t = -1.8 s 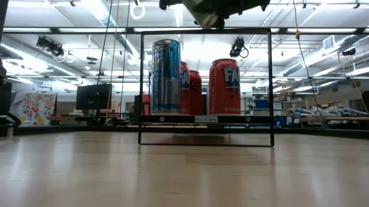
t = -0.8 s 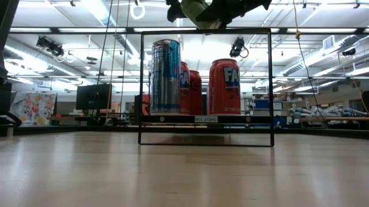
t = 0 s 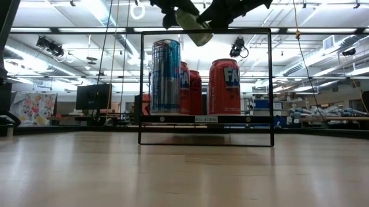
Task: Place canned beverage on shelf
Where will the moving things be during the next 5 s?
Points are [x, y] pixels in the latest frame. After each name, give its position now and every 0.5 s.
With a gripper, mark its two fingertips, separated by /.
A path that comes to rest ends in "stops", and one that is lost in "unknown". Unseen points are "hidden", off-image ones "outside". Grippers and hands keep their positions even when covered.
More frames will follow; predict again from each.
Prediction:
pale green can: [193, 26] [183, 55] hidden hidden hidden hidden hidden hidden hidden hidden hidden
robot's left gripper: [193, 26]/[197, 13] [179, 62]/[184, 53] [185, 89]/[189, 81] [186, 96]/[187, 93] [187, 96]/[187, 93] [189, 95]/[189, 92] [187, 96]/[188, 93] [194, 82]/[195, 79] [186, 64]/[191, 57] [182, 56]/[187, 49] [163, 66]/[169, 60]
robot's right gripper: [197, 21]/[199, 32] [214, 23]/[217, 32] [219, 28]/[222, 38] [219, 28]/[222, 38] [218, 27]/[222, 38] [218, 27]/[222, 38] [218, 27]/[222, 38] [219, 28]/[222, 38] [228, 57]/[231, 64] [233, 86]/[237, 88] [231, 96]/[236, 96]

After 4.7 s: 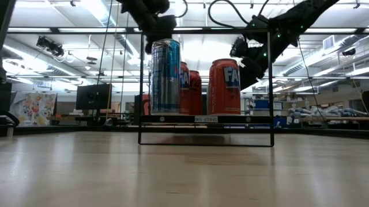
tall blue and silver can: [165, 77] [165, 77] [165, 77] [165, 77] [165, 77] [167, 77] [171, 77] [175, 77] stops
red Fanta can: [176, 89] [176, 89] [178, 88] [182, 88] [185, 88] stops
robot's left gripper: [172, 61]/[178, 55] [158, 78]/[165, 71] [155, 90]/[160, 82] [157, 100]/[162, 92] [149, 101]/[153, 91] [150, 89]/[150, 73] [154, 88]/[155, 72] [151, 91]/[152, 76] [151, 55]/[154, 38] [139, 48]/[141, 29] [122, 56]/[124, 36]
robot's right gripper: [232, 90]/[237, 91] [229, 100]/[234, 100] [229, 99]/[234, 100] [237, 80]/[242, 82] [241, 70]/[245, 74] [240, 56]/[245, 62] [239, 51]/[243, 59] [246, 31]/[250, 42] [265, 16]/[269, 37] [281, 8]/[285, 36] [283, 7]/[280, 37]

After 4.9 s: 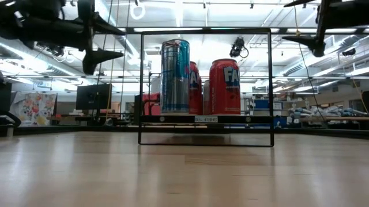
robot's left gripper: [125, 54]/[127, 34] [115, 66]/[118, 45] [116, 63]/[118, 41] [114, 69]/[113, 48] [112, 78]/[113, 57] stops
robot's right gripper: [282, 9]/[282, 39] [288, 1]/[279, 33] outside/[284, 29] [284, 27]/[284, 54] [285, 38]/[284, 59] stops

